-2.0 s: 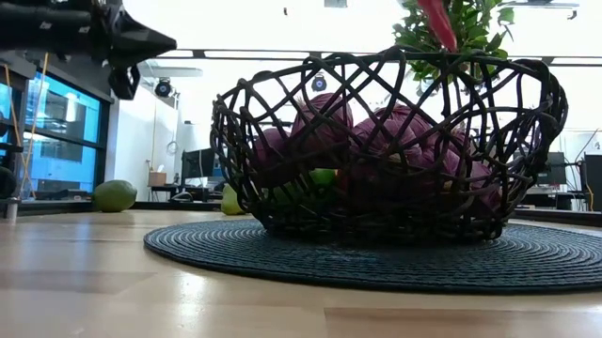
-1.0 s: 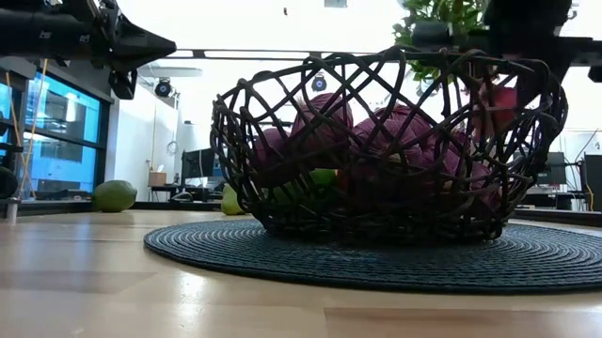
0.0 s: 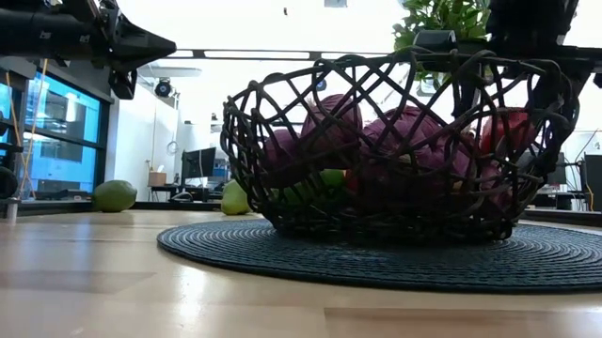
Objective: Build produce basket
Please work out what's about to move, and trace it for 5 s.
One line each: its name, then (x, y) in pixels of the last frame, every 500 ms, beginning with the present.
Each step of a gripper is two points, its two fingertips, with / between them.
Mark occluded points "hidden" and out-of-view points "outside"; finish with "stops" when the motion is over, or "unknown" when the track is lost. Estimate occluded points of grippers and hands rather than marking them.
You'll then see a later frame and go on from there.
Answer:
red pepper: (505, 144) (507, 150) (508, 156) (510, 161) stops
robot's left gripper: (177, 48)/(177, 48) (177, 48)/(177, 48) (177, 48)/(177, 48) (176, 46)/(176, 46) (175, 31)/(175, 31) (174, 37)/(174, 37) (174, 37)/(174, 37) (177, 44)/(176, 41) (183, 76)/(183, 50) (194, 77)/(208, 62) (198, 169)/(215, 164)
robot's right gripper: (495, 166)/(460, 158) (486, 108)/(451, 104) (511, 109)/(495, 110) (408, 20)/(407, 36) (405, 12)/(404, 17) (440, 29)/(440, 29) (441, 34)/(441, 34) stops

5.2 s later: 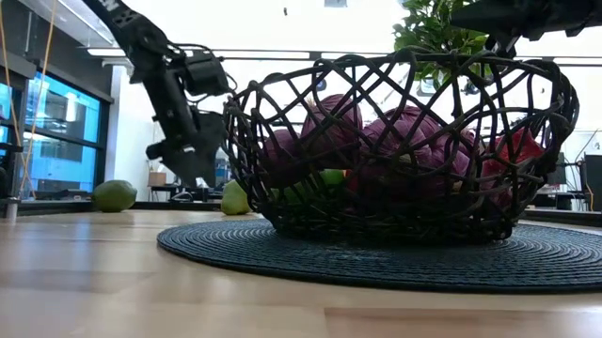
green pear: (236, 198) (236, 198) (236, 198) (236, 198) (235, 183) (237, 90) (235, 9) hidden hidden hidden hidden
robot's left gripper: (197, 183)/(213, 182) (209, 204)/(223, 204) (215, 208)/(225, 209) (222, 208)/(223, 208) (224, 199)/(224, 199) (229, 101)/(229, 101) outside outside outside outside outside
robot's right gripper: (442, 35)/(442, 35) (441, 37)/(441, 37) (440, 39)/(440, 39) (440, 39)/(440, 39) (440, 39)/(440, 39) (438, 30)/(438, 30) outside outside stops

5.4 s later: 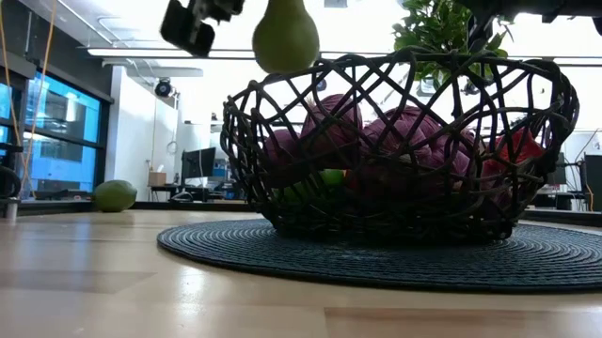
red pepper: (510, 161) (510, 161) (510, 161) (510, 161) (510, 161) (510, 161) (510, 161) (519, 155) (528, 155) stops
green pear: (286, 35) (297, 84) (288, 84) (277, 102) (289, 99) (325, 82) (344, 81) (350, 94) (357, 105) (359, 111) (359, 111)
dark wicker basket: (400, 147) (400, 147) (400, 147) (400, 147) (400, 147) (400, 147) (400, 147) (406, 145) (414, 145) (418, 147) (419, 147)
round dark placemat: (398, 253) (398, 253) (398, 253) (398, 253) (398, 253) (398, 253) (398, 253) (405, 254) (412, 254) stops
robot's left gripper: outside (310, 41)/(310, 41) (282, 36)/(282, 36) (290, 32)/(290, 32) (262, 67)/(263, 66) (300, 6)/(300, 6) (334, 22)/(334, 22) (340, 52)/(340, 52) (347, 49)/(353, 39) (340, 32)/outside outside
robot's right gripper: (422, 1)/(422, 1) (422, 7)/(422, 7) (422, 11)/(422, 11) (422, 11)/(422, 11) (422, 11)/(422, 11) (422, 11)/(422, 11) (422, 15)/(422, 15) (422, 17)/(422, 17) (422, 17)/(422, 17) (422, 17)/(422, 17) (423, 3)/(423, 3)

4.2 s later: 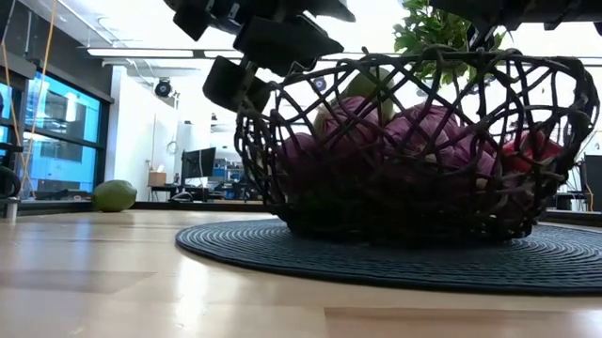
robot's left gripper: (346, 54)/(357, 33) (332, 11)/outside outside (196, 3)/outside outside outside outside stops
robot's right gripper: (422, 17)/(422, 17) (422, 16)/(422, 16) outside outside outside outside/(420, 3) (413, 12)/(413, 48) outside/(442, 36) outside outside outside

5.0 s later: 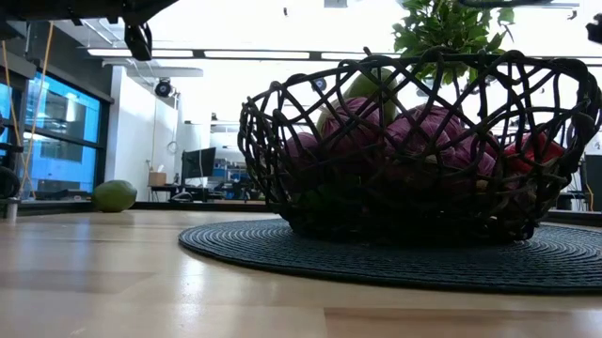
dark green pepper: hidden hidden hidden hidden hidden (400, 6) (397, 3) (395, 0) (404, 7) (427, 23) (450, 38)
robot's right gripper: outside outside outside outside outside outside/(360, 10) outside/(366, 15) outside/(364, 13) outside/(364, 18) (369, 9)/(365, 31) (438, 58)/(426, 79)

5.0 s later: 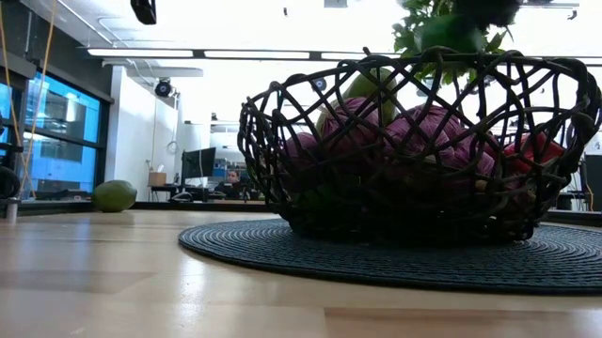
dark green pepper: (450, 38) (464, 71) (479, 104) (492, 126) (501, 130) stops
robot's right gripper: (438, 58)/(426, 79) (492, 134)/(459, 137) (489, 160)/(459, 158) (508, 159)/(472, 160) (521, 157)/(462, 159) (517, 97)/(462, 112) (430, 22)/(422, 59) (424, 4)/(421, 49) (418, 2)/(410, 38) (400, 12)/(394, 36) (410, 15)/(410, 16)

